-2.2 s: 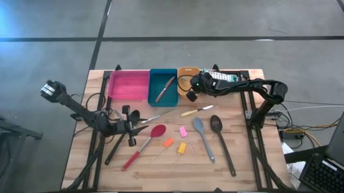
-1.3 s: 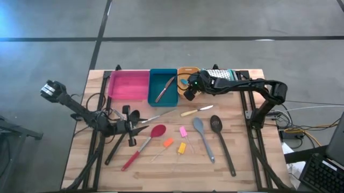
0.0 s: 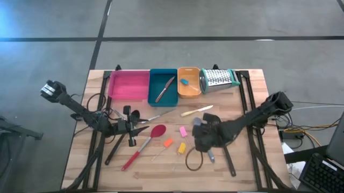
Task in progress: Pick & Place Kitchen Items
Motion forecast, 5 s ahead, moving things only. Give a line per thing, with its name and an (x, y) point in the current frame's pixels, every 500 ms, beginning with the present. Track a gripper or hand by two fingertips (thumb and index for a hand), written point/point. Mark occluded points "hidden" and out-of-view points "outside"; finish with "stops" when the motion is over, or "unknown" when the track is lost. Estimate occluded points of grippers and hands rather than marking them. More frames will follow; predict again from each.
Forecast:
grey-blue serving spoon: (204, 139) (204, 139) (204, 139) (203, 139) (202, 137) (192, 136) (187, 141) (183, 141) (181, 137) (179, 133) (178, 131)
robot's left gripper: (148, 121)/(149, 126) (148, 121)/(149, 126) (148, 121)/(149, 127) (148, 121)/(149, 126) (148, 121)/(149, 127) (149, 121)/(149, 127) (149, 122)/(149, 127) (158, 122)/(158, 128) (174, 123)/(175, 129) (179, 124)/(180, 130) (181, 125)/(181, 131)
robot's right gripper: (197, 131)/(198, 129) (205, 130)/(206, 127) (202, 134)/(206, 129) (200, 136)/(204, 132) (198, 134)/(198, 133) (185, 134)/(185, 133) (177, 142)/(177, 141) (180, 140)/(180, 139) (178, 134)/(177, 133) (177, 131)/(177, 130) (176, 129)/(176, 128)

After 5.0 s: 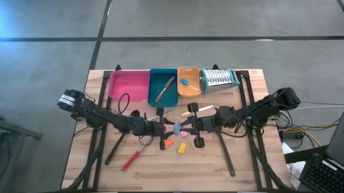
grey-blue serving spoon: (178, 131) (178, 130) (177, 130) (175, 126) (161, 108) (144, 86) (135, 75) (131, 78) stops
robot's left gripper: (181, 125)/(181, 131) (182, 122)/(182, 128) (185, 125)/(185, 128) (181, 123)/(182, 126) (163, 106)/(164, 109) (141, 80)/(143, 83) (126, 72)/(127, 74) (125, 82)/(126, 84) (123, 84)/(124, 86) (123, 84)/(124, 86) (119, 82)/(121, 84)
robot's right gripper: (176, 129)/(176, 128) (176, 129)/(176, 127) (176, 129)/(176, 128) (176, 127)/(176, 122) (190, 122)/(190, 117) (194, 123)/(195, 120) stops

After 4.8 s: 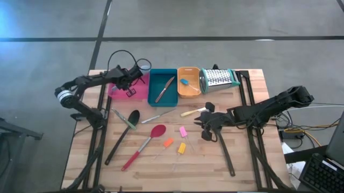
grey-blue serving spoon: (130, 78) (128, 81) (128, 84) (131, 86) stops
robot's left gripper: (123, 81)/(124, 83) (119, 84)/(120, 86) (120, 88)/(121, 90) (125, 88)/(126, 90) (123, 85)/(126, 90) (115, 81)/(120, 88) (115, 81)/(121, 87) (112, 84)/(120, 90) (122, 95)/(129, 101) (129, 106)/(135, 113) (122, 114)/(124, 123)

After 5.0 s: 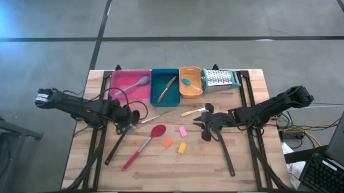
green-handled knife: (124, 119) (124, 119) hidden hidden hidden hidden hidden hidden (140, 117) stops
black solid spoon: (123, 136) (123, 136) (123, 136) (123, 136) (123, 136) (123, 136) (126, 137) (130, 138) (134, 139) stops
silver table knife: (159, 116) (159, 116) (159, 116) (159, 116) (159, 116) (159, 116) (160, 117) (162, 119) stops
robot's left gripper: (122, 114)/(124, 123) (120, 114)/(121, 123) (122, 116)/(124, 124) (123, 115)/(124, 123) (124, 114)/(126, 123) (123, 115)/(125, 122) (124, 117)/(124, 117) (126, 114)/(126, 115) (132, 113)/(133, 117) (136, 115)/(137, 121) (138, 117)/(138, 123)

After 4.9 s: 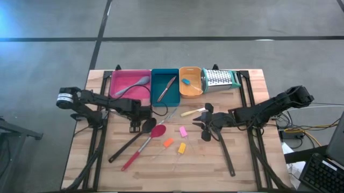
green-handled knife: (142, 117) (146, 118) (149, 116) (153, 115) (160, 111) (162, 101) (164, 93) (168, 92) (164, 92) (167, 98) (169, 104)
robot's left gripper: (138, 116)/(138, 122) (138, 118)/(137, 124) (139, 120)/(139, 121) (141, 117)/(141, 118) (155, 108)/(155, 109) (175, 106)/(174, 107) (168, 103)/(167, 104) (172, 93)/(172, 94) (165, 89)/(165, 90) (168, 99)/(168, 100) (170, 107)/(170, 109)
robot's right gripper: (193, 123)/(193, 121) (193, 123)/(193, 121) (193, 123)/(193, 121) (193, 124)/(194, 121) (194, 124)/(195, 121) (194, 124)/(194, 121) (193, 123)/(194, 121) (192, 123)/(192, 120) (190, 122)/(190, 120) (186, 113)/(186, 110) (178, 112)/(178, 107)

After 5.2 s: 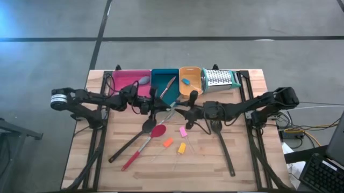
green-handled knife: (170, 106) (171, 105) (172, 98) (169, 94) (163, 93) (161, 90) stops
hand on the right: outside outside outside outside (182, 192)/(186, 187) (166, 189)/(173, 185) (167, 188)/(173, 184) (166, 186)/(173, 183) outside outside outside
robot's left gripper: (171, 108)/(171, 109) (171, 108)/(171, 109) (168, 100)/(168, 108) (152, 91)/(153, 100) (146, 89)/(145, 99) (144, 88)/(144, 98) (143, 88)/(143, 98) (144, 88)/(143, 99) (146, 89)/(145, 99) (147, 90)/(147, 100) (149, 91)/(148, 101)
robot's right gripper: (175, 109)/(175, 104) (171, 103)/(171, 102) (172, 95)/(172, 94) (167, 93)/(167, 92) (163, 91)/(162, 90) (161, 91)/(161, 90) (161, 90)/(161, 89) (161, 87)/(159, 85) (169, 85)/(169, 84) (188, 94)/(188, 94) (210, 113)/(210, 113)

